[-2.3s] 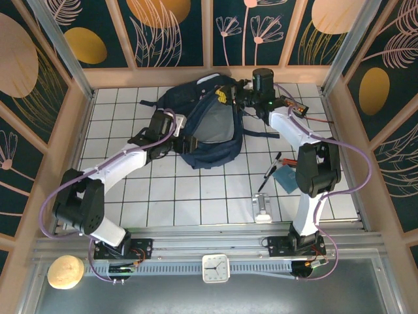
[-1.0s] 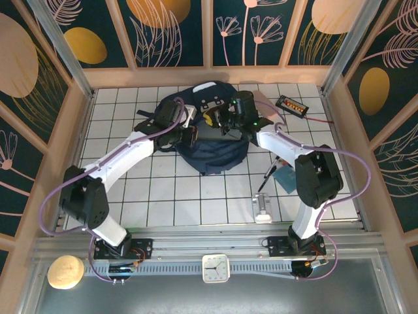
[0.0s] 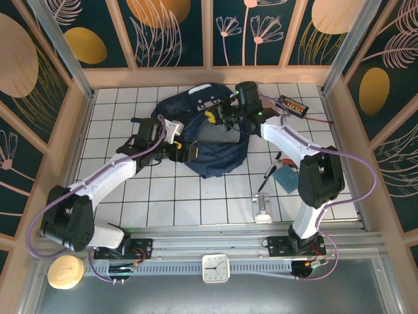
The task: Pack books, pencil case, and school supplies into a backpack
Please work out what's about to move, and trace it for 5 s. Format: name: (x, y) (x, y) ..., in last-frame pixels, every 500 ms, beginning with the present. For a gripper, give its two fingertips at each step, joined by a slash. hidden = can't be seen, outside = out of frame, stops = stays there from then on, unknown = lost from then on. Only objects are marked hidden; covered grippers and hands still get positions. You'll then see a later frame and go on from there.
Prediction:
navy blue backpack: (204, 129) (207, 128) (208, 128) (210, 131) (212, 135) (207, 134) (201, 132) stops
left gripper: (197, 150)/(197, 154) (201, 146)/(200, 150) (200, 146)/(198, 150) (189, 142)/(187, 146) (175, 136)/(174, 139) (165, 138)/(164, 141) (186, 134)/(182, 133) (175, 122)/(174, 125) (176, 125)/(174, 128) (176, 128)/(175, 131) (178, 131)/(177, 135)
right gripper: (205, 113)/(208, 118) (208, 110)/(211, 116) (209, 110)/(212, 116) (212, 113)/(215, 119) (215, 116)/(218, 122) (208, 105)/(212, 111) (195, 103)/(199, 108) (200, 103)/(203, 109) (224, 102)/(226, 110) (249, 100)/(248, 111) (256, 95)/(256, 105)

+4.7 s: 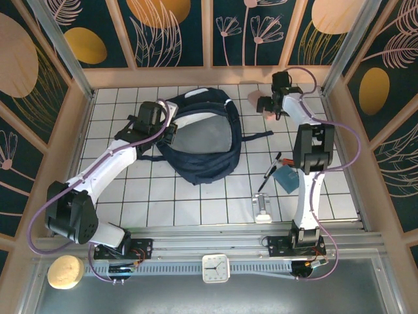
navy blue backpack: (199, 134) (199, 135) (199, 135) (199, 135) (201, 135) (205, 137) (205, 141) (205, 140) (199, 145) (191, 151) (183, 157)
pink pencil case: (263, 106) (263, 106) (260, 105) (257, 106) (250, 117) (231, 143) (213, 139) (204, 135) (194, 140) (184, 147) (175, 152)
left gripper: (176, 129)/(175, 132) (179, 133)/(178, 136) (180, 133)/(179, 136) (180, 132)/(179, 136) (181, 131)/(180, 135) (182, 132)/(181, 136) (180, 137)/(180, 141) (181, 136)/(181, 140) (173, 140)/(173, 144) (162, 146)/(162, 150) (152, 151)/(152, 155)
right gripper: (259, 99)/(257, 111) (256, 96)/(255, 107) (252, 100)/(251, 111) (249, 103)/(248, 115) (244, 115)/(244, 128) (225, 145)/(235, 158) (206, 138)/(220, 152) (194, 130)/(211, 147) (212, 130)/(231, 148) (237, 131)/(258, 150) (258, 138)/(280, 159)

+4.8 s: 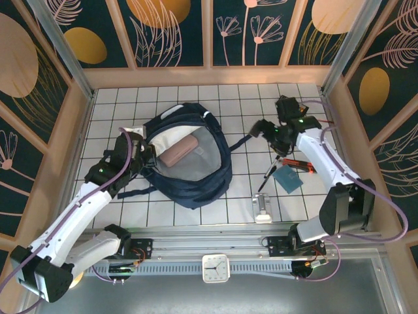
navy blue backpack: (187, 155) (178, 160) (176, 161) (177, 160) (179, 158) (180, 157) (180, 157) (181, 156) (187, 152) (190, 150) (194, 148)
pink pencil case: (178, 150) (169, 155) (167, 157) (168, 156) (169, 154) (170, 153) (170, 153) (172, 152) (179, 149) (182, 148) (184, 147)
small teal notebook: (287, 179) (287, 179) (287, 179) (287, 179) (287, 179) (287, 179) (288, 175) (286, 168) (240, 143) (213, 140) (192, 137)
left gripper: (155, 149)/(155, 153) (147, 153)/(147, 157) (147, 152)/(147, 156) (151, 149)/(151, 153) (153, 147)/(153, 151) (155, 146)/(155, 150) (155, 146)/(155, 150) (157, 144)/(157, 148) (163, 140)/(164, 144) (166, 137)/(167, 141) (170, 135)/(167, 139)
right gripper: (252, 132)/(274, 152) (267, 148)/(288, 171) (280, 166)/(298, 188) (285, 175)/(299, 196) (285, 178)/(297, 198) (285, 181)/(295, 200) (288, 177)/(293, 187) (284, 165)/(288, 173) (246, 142)/(248, 150) (217, 137)/(221, 146) (198, 136)/(206, 147)

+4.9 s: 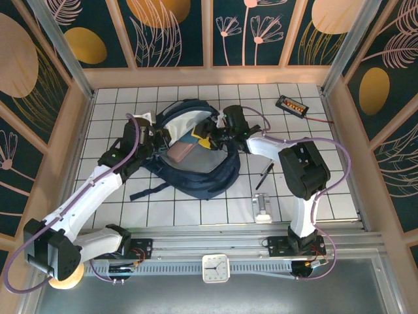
navy blue backpack: (193, 148) (195, 146) (191, 144) (186, 141) (188, 136) (194, 131) (194, 131) (194, 131) (195, 131) (198, 131) (201, 131)
left gripper: (168, 134)/(170, 138) (176, 140)/(158, 141) (167, 140)/(150, 142) (150, 137)/(146, 142) (152, 144)/(149, 149) (168, 158)/(163, 164) (155, 148)/(152, 151) (152, 143)/(150, 147) (155, 145)/(153, 149) (155, 147)/(153, 152) (161, 143)/(158, 148)
right gripper: (193, 133)/(201, 143) (215, 147)/(230, 162) (217, 154)/(236, 171) (209, 156)/(227, 170) (215, 145)/(231, 159) (231, 113)/(247, 129) (217, 131)/(236, 143) (184, 155)/(204, 161) (183, 153)/(198, 159) (186, 156)/(195, 160) (193, 154)/(198, 157)

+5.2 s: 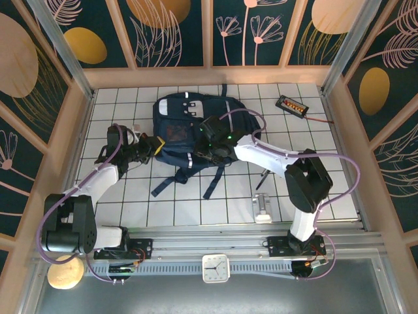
navy blue backpack: (202, 131) (204, 130) (204, 130) (201, 130) (194, 130) (191, 130) (188, 130) (185, 128) (182, 131) (182, 133) (192, 131)
left gripper: (163, 141)/(161, 146) (165, 137)/(163, 142) (165, 137)/(163, 142) (160, 134)/(158, 138) (159, 136)/(154, 147) (166, 138)/(156, 161) (183, 137)/(178, 159) (186, 144)/(183, 154) (178, 148)/(175, 153) (169, 145)/(166, 150) (165, 129)/(157, 137)
right gripper: (195, 153)/(199, 156) (198, 156)/(201, 159) (201, 154)/(204, 156) (211, 156)/(214, 160) (214, 155)/(216, 159) (203, 153)/(205, 158) (196, 154)/(198, 159) (191, 156)/(192, 161) (202, 152)/(203, 156) (211, 149)/(212, 154) (193, 159)/(194, 163)

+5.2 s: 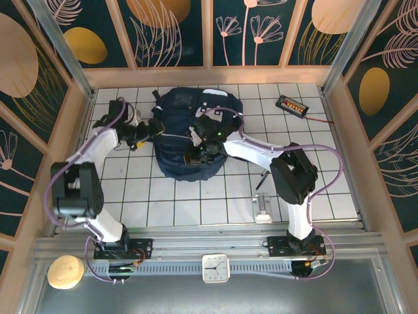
navy blue backpack: (195, 132) (195, 132) (195, 132) (190, 136) (187, 139) stops
left gripper: (163, 130)/(143, 144) (172, 139)/(162, 165) (171, 152)/(168, 158) (161, 156)/(158, 161) (152, 160)/(150, 164) (156, 152)/(143, 173) (165, 155)/(152, 177) (165, 154)/(153, 176) (166, 153)/(154, 175) (166, 152)/(153, 174) (164, 150)/(153, 173)
right gripper: (185, 157)/(186, 162) (184, 156)/(185, 160) (186, 158)/(187, 162) (218, 141)/(219, 146) (239, 124)/(240, 129) (216, 156)/(219, 161) (213, 152)/(216, 156) (214, 151)/(214, 160) (215, 149)/(213, 164) (213, 151)/(211, 163) (211, 152)/(210, 161)

